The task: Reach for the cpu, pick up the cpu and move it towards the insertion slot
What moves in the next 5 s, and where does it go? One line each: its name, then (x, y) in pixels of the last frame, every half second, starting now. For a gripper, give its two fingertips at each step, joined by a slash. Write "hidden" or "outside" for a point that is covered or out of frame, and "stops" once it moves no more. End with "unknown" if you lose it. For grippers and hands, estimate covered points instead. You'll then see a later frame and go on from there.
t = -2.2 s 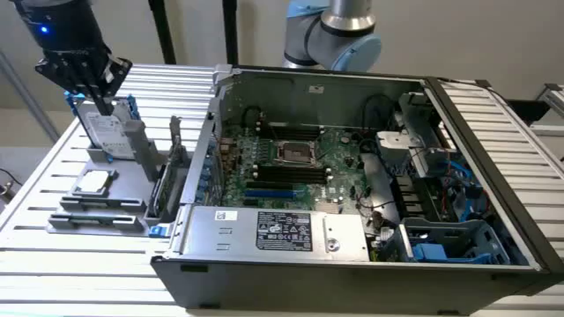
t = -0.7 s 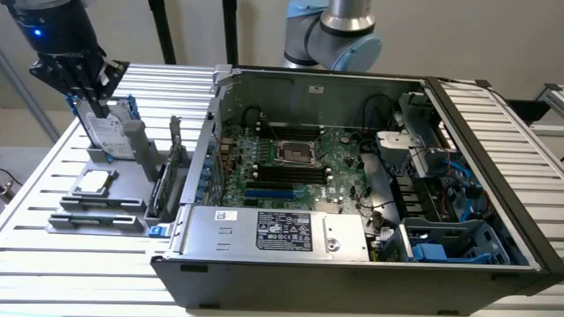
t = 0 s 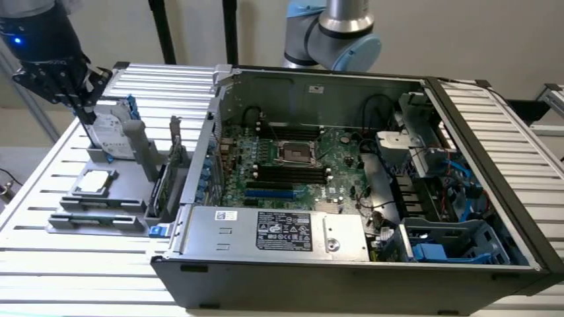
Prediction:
gripper: (91, 122)/(91, 122) (80, 125)/(79, 125) (66, 126)/(66, 126) (64, 126)/(64, 126) (69, 127)/(60, 126) (76, 126)/(51, 126) (80, 125)/(45, 124) (84, 128)/(45, 127) (86, 132)/(48, 131) (88, 136)/(51, 135) (90, 140)/(53, 139)

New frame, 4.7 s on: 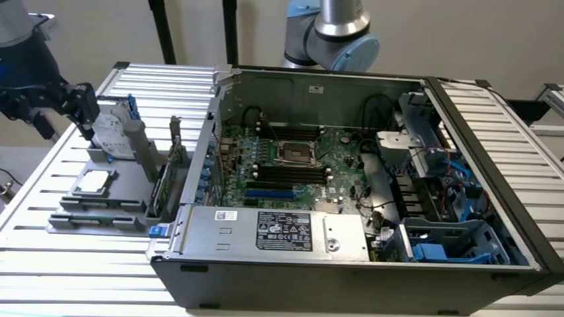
gripper: (89, 138)/(52, 137) (91, 142)/(54, 141) (92, 147)/(56, 147) (93, 154)/(56, 154) (94, 160)/(58, 159) (98, 163)/(62, 162) (100, 166)/(65, 166) (102, 170)/(67, 169) (104, 173)/(70, 172) (106, 176)/(72, 175) (107, 179)/(74, 178)

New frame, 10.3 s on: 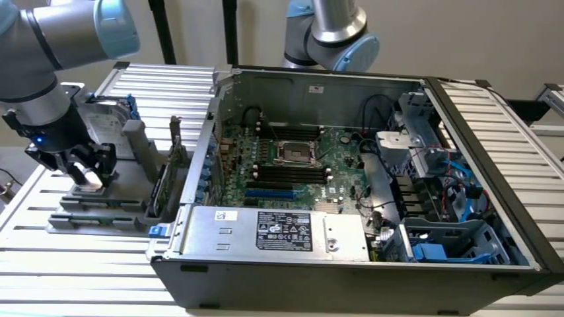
silver square CPU: (93, 181) (90, 178) (87, 173) (83, 164) (81, 156) (84, 147) (86, 138) (89, 129) (95, 120) (104, 111) (118, 105)
gripper: (106, 183)/(83, 182) (105, 181)/(81, 180) (101, 176)/(77, 175) (97, 168)/(72, 167) (94, 160)/(68, 158) (91, 151)/(64, 150) (95, 142)/(67, 141) (103, 133)/(74, 131) (112, 122)/(82, 121) (124, 114)/(93, 112) (137, 108)/(106, 106)

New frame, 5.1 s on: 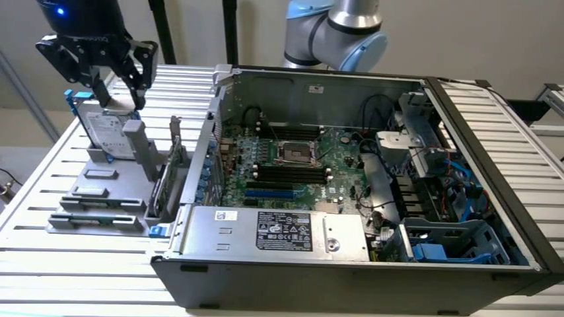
silver square CPU: (121, 104) (136, 99) (151, 96) (167, 94) (183, 93) (199, 92) (214, 92) (230, 92) (245, 92) (260, 93) (274, 93)
gripper: (140, 107)/(109, 105) (155, 103)/(124, 101) (169, 99)/(139, 97) (185, 97)/(154, 95) (200, 96)/(170, 94) (216, 96)/(185, 94) (231, 96)/(201, 94) (246, 97)/(216, 95) (261, 97)/(231, 95) (275, 97)/(246, 95) (289, 97)/(261, 95)

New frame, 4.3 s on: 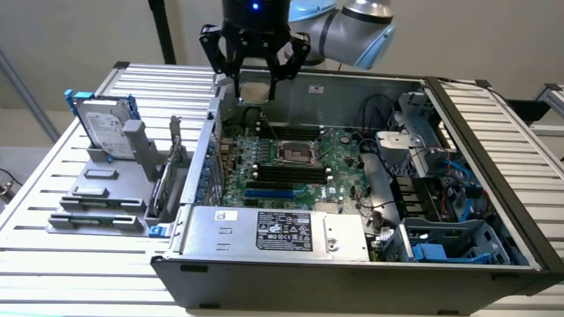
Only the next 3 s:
silver square CPU: (255, 92) (268, 93) (279, 93) (286, 91) (292, 90) (299, 88) (304, 87)
gripper: (270, 97)/(240, 95) (284, 97)/(255, 95) (295, 96)/(267, 95) (302, 95)/(275, 93) (310, 93)/(283, 92) (315, 92)/(289, 90) (316, 90)/(291, 89)

